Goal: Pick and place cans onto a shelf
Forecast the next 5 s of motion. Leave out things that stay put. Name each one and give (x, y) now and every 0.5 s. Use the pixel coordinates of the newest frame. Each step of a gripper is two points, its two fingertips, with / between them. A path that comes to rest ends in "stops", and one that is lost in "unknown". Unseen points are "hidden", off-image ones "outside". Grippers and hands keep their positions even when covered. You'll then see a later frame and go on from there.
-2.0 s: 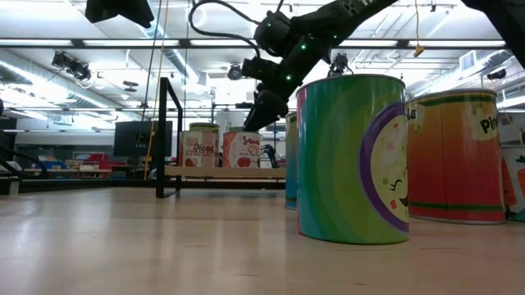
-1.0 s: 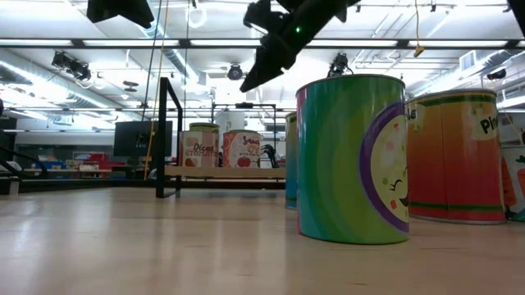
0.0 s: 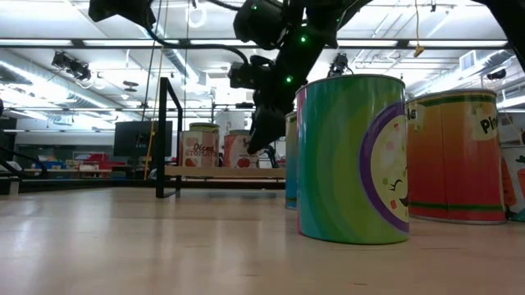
blue and yellow can: (319, 161) (319, 161) (319, 161) (319, 161) (319, 161) (319, 161) (319, 161) (319, 161) (319, 161) (317, 159) (308, 131)
robot's right gripper: (250, 152)/(252, 135) (209, 110)/(214, 102) (196, 146)/(200, 125) (208, 150)/(214, 130) (227, 138)/(229, 121) (243, 149)/(245, 131) (245, 79)/(252, 91) (263, 78)/(286, 112) (277, 109)/(303, 135) (299, 130)/(319, 149) (294, 112)/(313, 132)

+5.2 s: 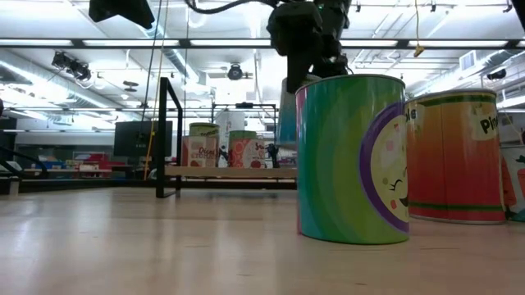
blue and yellow can: (304, 112) (300, 123) (302, 130) (298, 137) (291, 141) (287, 141) (287, 141) (287, 141) (287, 141) (294, 141) (297, 141)
robot's right gripper: (291, 92)/(308, 110) (285, 115)/(302, 121) (294, 119)/(313, 125) (282, 128)/(303, 135) (273, 125)/(296, 135) (267, 98)/(289, 111) (251, 97)/(270, 109) (236, 113)/(243, 116) (237, 143)/(242, 138) (240, 144)/(243, 142) (240, 128)/(245, 129)

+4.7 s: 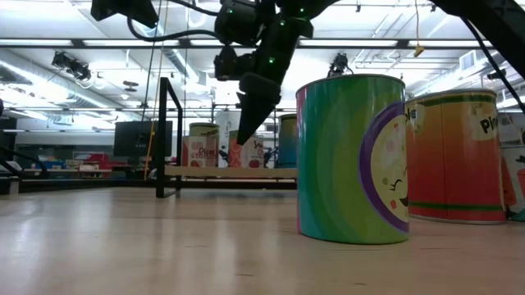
robot's left gripper: (155, 27)/(158, 22) (155, 27)/(157, 21) (155, 27)/(157, 21) (153, 27)/(155, 22) (157, 24)/(159, 18) (160, 21)/(162, 15) (164, 17)/(166, 11) stops
robot's right gripper: (239, 143)/(242, 142) (243, 103)/(249, 106) (264, 71)/(273, 77) (281, 71)/(285, 83) (279, 71)/(289, 85) (292, 72)/(292, 98) (351, 67)/(334, 103) (354, 74)/(331, 106) (401, 101)/(378, 122) (408, 61)/(380, 89) (502, 49)/(440, 83)

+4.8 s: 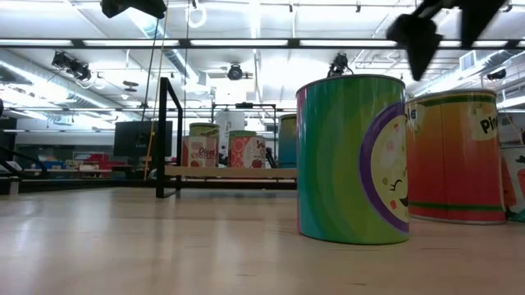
red and orange pineapple can: (454, 157) (454, 157) (452, 157) (435, 157) hidden hidden hidden hidden (282, 133) (281, 131) (285, 136)
robot's right gripper: (464, 50)/(416, 81) (517, 82)/(441, 113) (501, 130)/(420, 149) (452, 135)/(401, 150) (364, 102)/(345, 114) (336, 104)/(327, 110) (310, 124)/(306, 127) (292, 119)/(292, 122) (269, 117)/(278, 123) (271, 117)/(280, 123) (274, 122)/(283, 126)

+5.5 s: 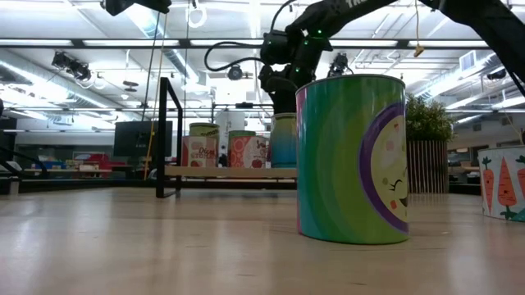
green rainbow can with smiley face: (352, 159) (352, 159) (352, 159) (352, 159) (352, 159) (352, 159) (347, 159) (336, 159) (327, 159) (321, 159) (317, 159)
robot's left gripper: (169, 12)/(171, 5) (169, 12)/(171, 5) (169, 12)/(171, 5) (169, 12)/(171, 5) (169, 12)/(171, 5) (169, 12)/(171, 5) (169, 12)/(171, 5) (170, 11)/(172, 4) (172, 8)/(174, 1) (175, 5)/outside (176, 4)/outside
robot's right gripper: (274, 130)/(284, 135) (268, 126)/(279, 134) (265, 108)/(277, 118) (245, 75)/(247, 91) (282, 79)/(277, 97) (365, 79)/(335, 105) (416, 107)/(360, 137) (403, 109)/(345, 135) (384, 123)/(328, 146) (377, 124)/(320, 148) (362, 121)/(311, 145)

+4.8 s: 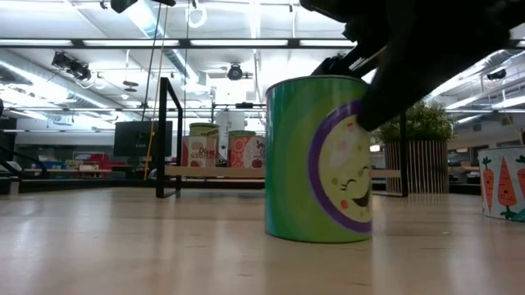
green rainbow can with smiley face: (318, 159) (315, 160) (313, 159) (307, 159) (294, 160) (278, 160) (284, 142) (312, 121) (323, 132) (334, 143) (333, 144)
robot's right gripper: (364, 124)/(312, 147) (364, 121)/(312, 145) (363, 119)/(311, 144) (334, 112)/(291, 137) (316, 110)/(280, 133) (283, 119)/(267, 134) (276, 114)/(272, 126) (323, 98)/(320, 105) (334, 110)/(336, 115) (331, 128)/(334, 131) (330, 128)/(335, 132)

